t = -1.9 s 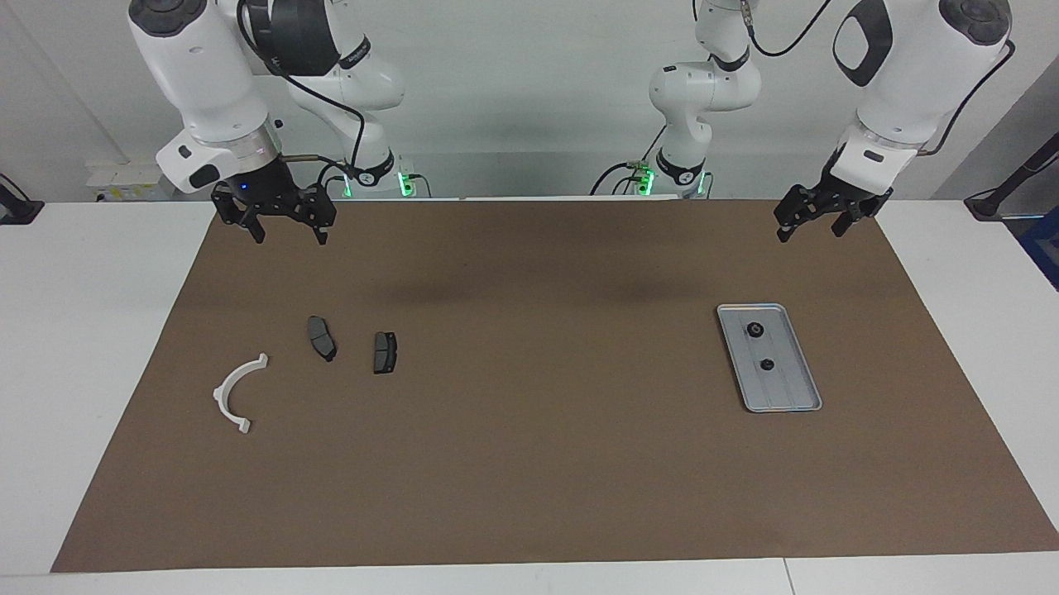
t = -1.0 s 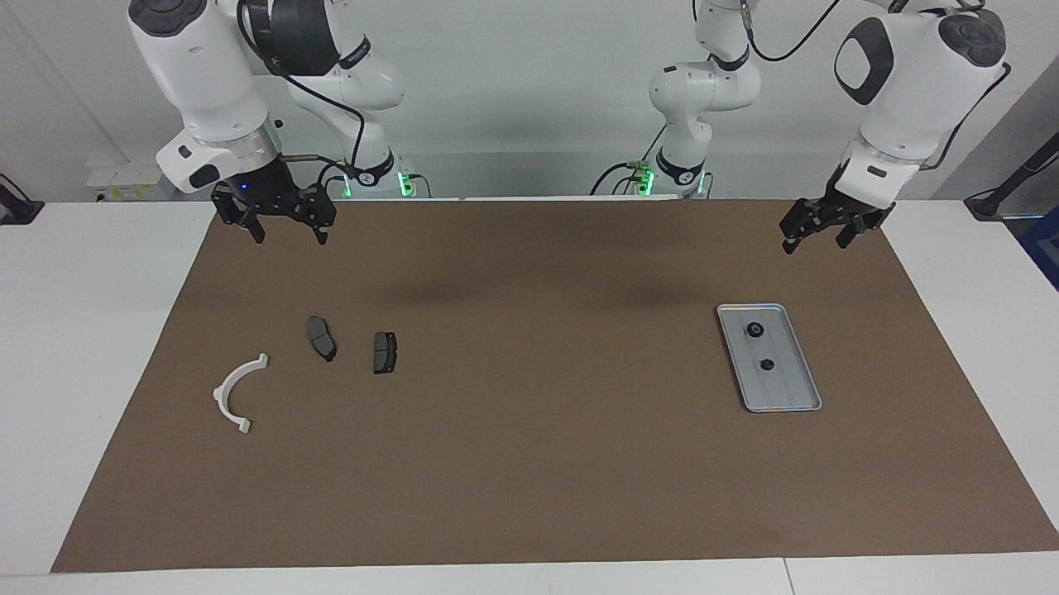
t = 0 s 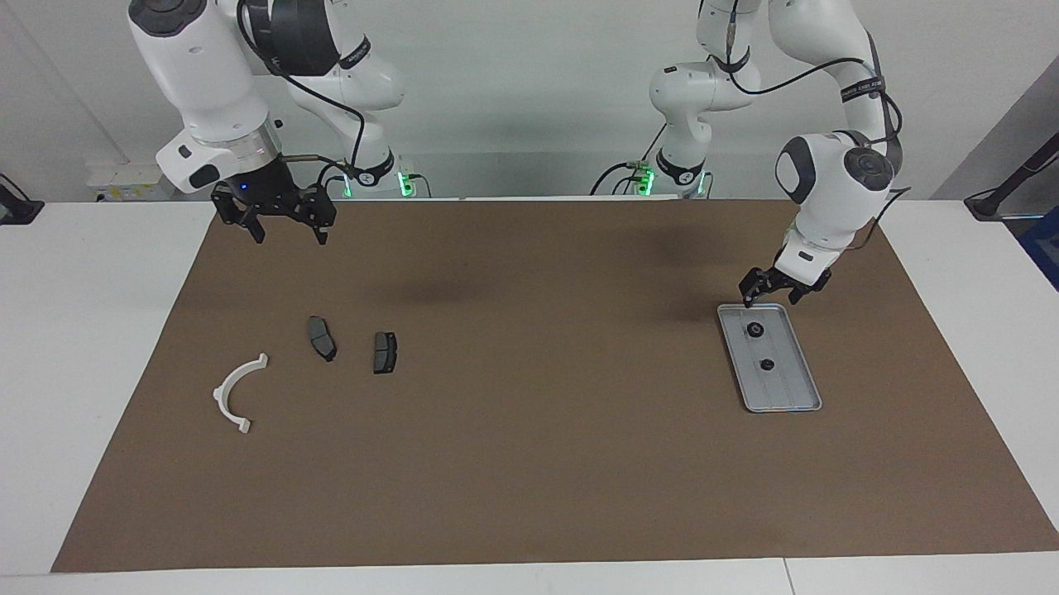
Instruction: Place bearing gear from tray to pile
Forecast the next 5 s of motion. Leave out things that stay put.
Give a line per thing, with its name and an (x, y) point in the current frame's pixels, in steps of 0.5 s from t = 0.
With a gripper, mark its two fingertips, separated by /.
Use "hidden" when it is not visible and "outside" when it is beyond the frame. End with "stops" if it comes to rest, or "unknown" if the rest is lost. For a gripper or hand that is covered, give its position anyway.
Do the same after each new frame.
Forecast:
larger black bearing gear: (755, 329) (755, 329) (755, 329) (755, 329) (744, 327) (667, 314) (583, 321) (564, 344) stops
robot's left gripper: (750, 306)/(791, 302) (741, 319)/(781, 314) (738, 326)/(778, 322) (740, 330)/(769, 327) (750, 321)/(765, 320) (655, 314)/(670, 308) (569, 333)/(583, 326) (557, 349)/(571, 342) (550, 353)/(581, 336) (702, 338)/(746, 322) (783, 341)/(827, 333)
robot's right gripper: (263, 239)/(321, 241) (261, 239)/(320, 241) (262, 242)/(320, 243) (278, 283)/(333, 284) (297, 337)/(349, 337) (307, 345)/(358, 347) (303, 346)/(354, 348) (303, 346)/(354, 348) (304, 346)/(355, 348) (375, 330)/(422, 341) (487, 315)/(532, 330)

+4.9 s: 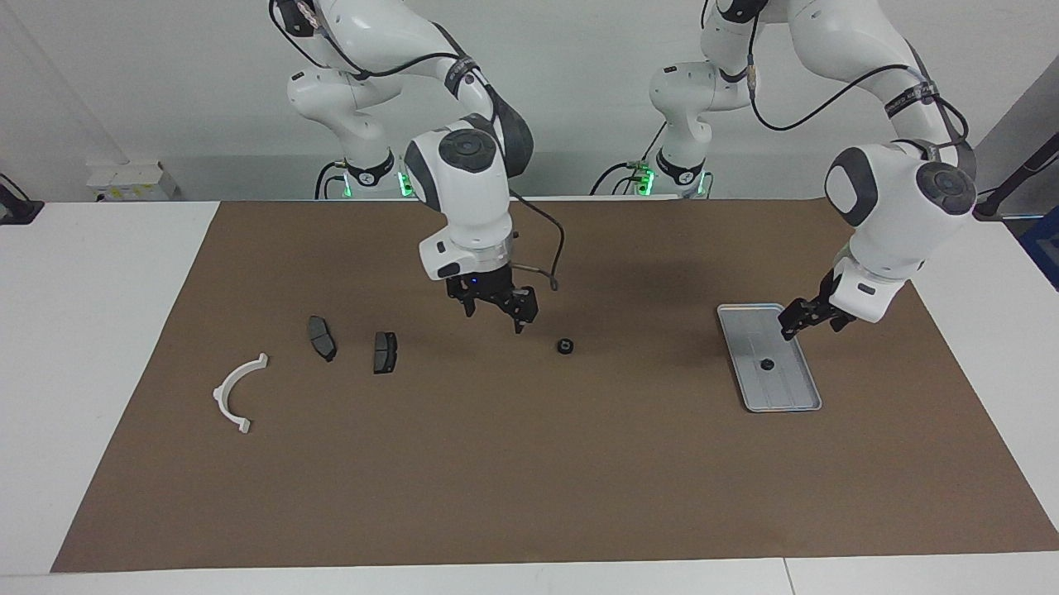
larger black bearing gear: (564, 345) (564, 345) (564, 345) (564, 345) (564, 345) (568, 347) (515, 340) (371, 359) (311, 410) (307, 436) (306, 441)
smaller black bearing gear: (766, 364) (766, 364) (766, 364) (766, 364) (766, 364) (776, 357) (765, 340) (651, 315) (571, 316) (555, 321) (554, 325)
robot's left gripper: (789, 336)/(834, 327) (769, 354)/(811, 346) (762, 367)/(799, 360) (753, 363)/(790, 357) (760, 365)/(780, 361) (770, 362)/(780, 359) (770, 333)/(782, 331) (645, 318)/(656, 314) (558, 311)/(568, 307) (552, 328)/(563, 325) (548, 329)/(558, 326)
robot's right gripper: (472, 315)/(517, 330) (523, 323)/(566, 342) (552, 337)/(593, 355) (554, 340)/(594, 357) (553, 344)/(589, 359) (563, 350)/(578, 356) (527, 345)/(543, 353) (354, 348)/(375, 349) (300, 420)/(320, 419) (303, 442)/(322, 442) (296, 445)/(316, 444)

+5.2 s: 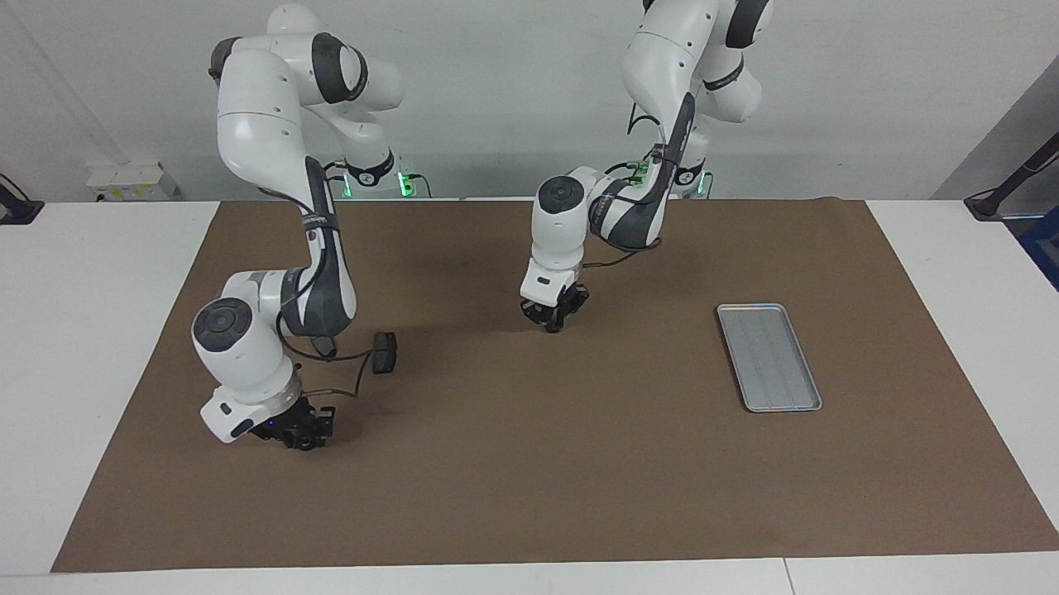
smaller black bearing gear: (554, 327) (554, 327) (554, 327) (554, 327) (554, 327) (554, 327) (554, 327) (554, 327) (533, 326) (448, 362) (356, 404)
robot's left gripper: (548, 330)/(558, 327) (544, 331)/(564, 325) (598, 311)/(641, 293) (788, 270)/(838, 255) (827, 246)/(878, 234) (816, 247)/(866, 235) (808, 253)/(859, 241) (802, 247)/(852, 236) (798, 229)/(849, 219) stops
robot's right gripper: (292, 444)/(321, 443) (289, 390)/(345, 385) (364, 314)/(418, 324) (514, 287)/(556, 306) (539, 303)/(578, 320) (531, 326)/(568, 344) (536, 326)/(568, 341) (547, 333)/(556, 337) (532, 330)/(541, 334) (393, 367)/(405, 369) (349, 413)/(360, 413)

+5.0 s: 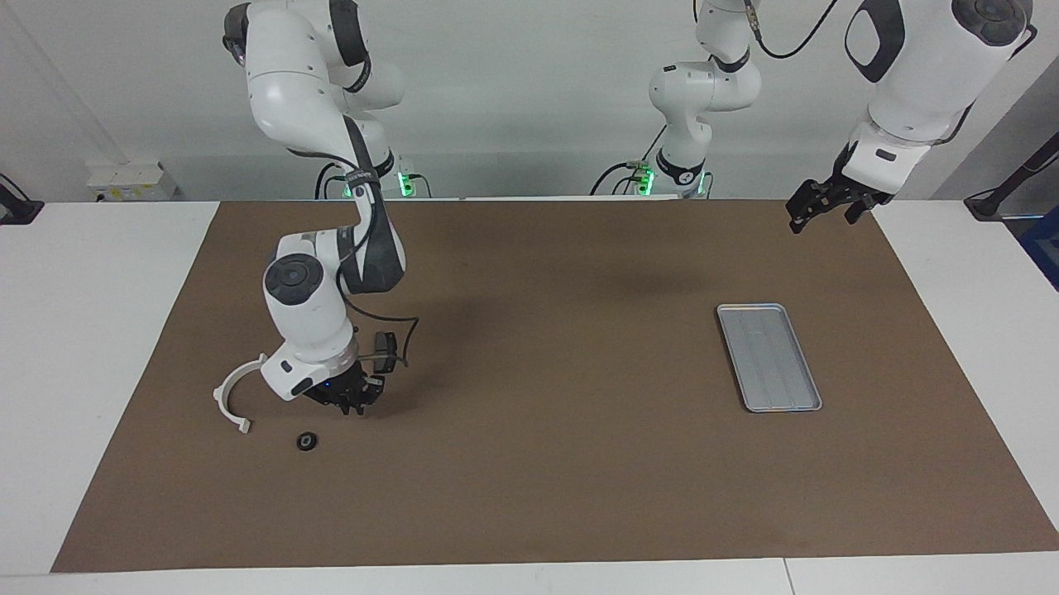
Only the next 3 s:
robot's right gripper: (348, 412)/(359, 412) (356, 425)/(367, 425) (341, 423)/(381, 423) (312, 422)/(363, 423) (286, 351)/(342, 354) (270, 221)/(329, 224) (271, 204)/(330, 207)

